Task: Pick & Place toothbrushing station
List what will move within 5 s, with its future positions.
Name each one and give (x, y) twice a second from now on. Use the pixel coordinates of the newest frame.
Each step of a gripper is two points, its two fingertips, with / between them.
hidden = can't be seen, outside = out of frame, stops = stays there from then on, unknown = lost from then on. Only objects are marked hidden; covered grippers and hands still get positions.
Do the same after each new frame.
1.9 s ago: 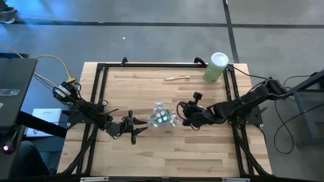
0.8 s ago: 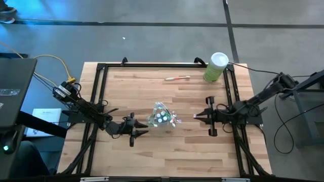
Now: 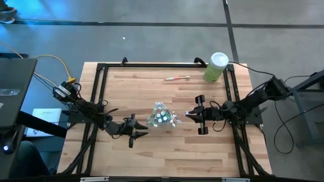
purple and white toothbrush: (185, 114) (180, 112) (174, 112) (169, 112) (166, 111) (166, 110) stops
robot's right gripper: (186, 114)/(186, 114) (183, 110)/(183, 110) (174, 110)/(174, 110) (168, 111)/(168, 111) (168, 110)/(168, 109) (168, 112)/(169, 107) (173, 112)/(175, 103) (176, 108)/(178, 99) (170, 109)/(171, 101) (167, 107)/(169, 100) (168, 104)/(168, 103)

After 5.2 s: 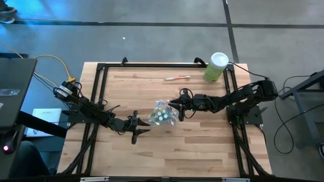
robot's right gripper: (168, 104)/(168, 102) (167, 100)/(168, 98) (175, 90)/(176, 88) (186, 87)/(187, 86) (187, 86)/(188, 84) (180, 86)/(184, 82) (175, 81)/(179, 75) (184, 75)/(190, 71) (184, 77)/(189, 73) (184, 79)/(188, 75) (184, 80)/(187, 76)

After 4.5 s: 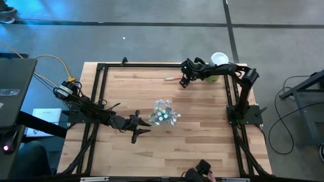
orange and white toothbrush: (177, 78) (178, 77) (179, 77) (181, 79) (182, 81) (180, 92) (177, 102) (173, 107) stops
robot's left gripper: (151, 127)/(151, 131) (151, 126)/(151, 131) (151, 126)/(151, 131) (151, 126)/(151, 131) (151, 126)/(151, 131) (149, 132)/(148, 137) stops
robot's right gripper: (184, 79)/(188, 75) (184, 80)/(187, 76) (186, 79)/(186, 79) (186, 79)/(186, 79) (189, 79)/(189, 79) (186, 100)/(186, 100) (181, 103)/(181, 103) (174, 107)/(174, 107) (167, 114)/(167, 114) (167, 115)/(167, 115) (167, 118)/(167, 118)

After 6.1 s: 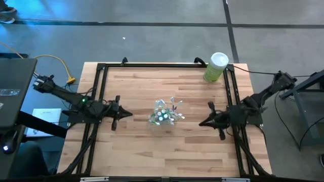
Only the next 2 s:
robot's left gripper: (133, 115)/(133, 115) (132, 109)/(132, 109) (129, 109)/(129, 109) (129, 111)/(129, 111) (127, 108)/(127, 108)
robot's right gripper: (198, 125)/(198, 125) (201, 120)/(201, 120) (201, 116)/(201, 116) (199, 113)/(199, 113) (199, 113)/(199, 113)

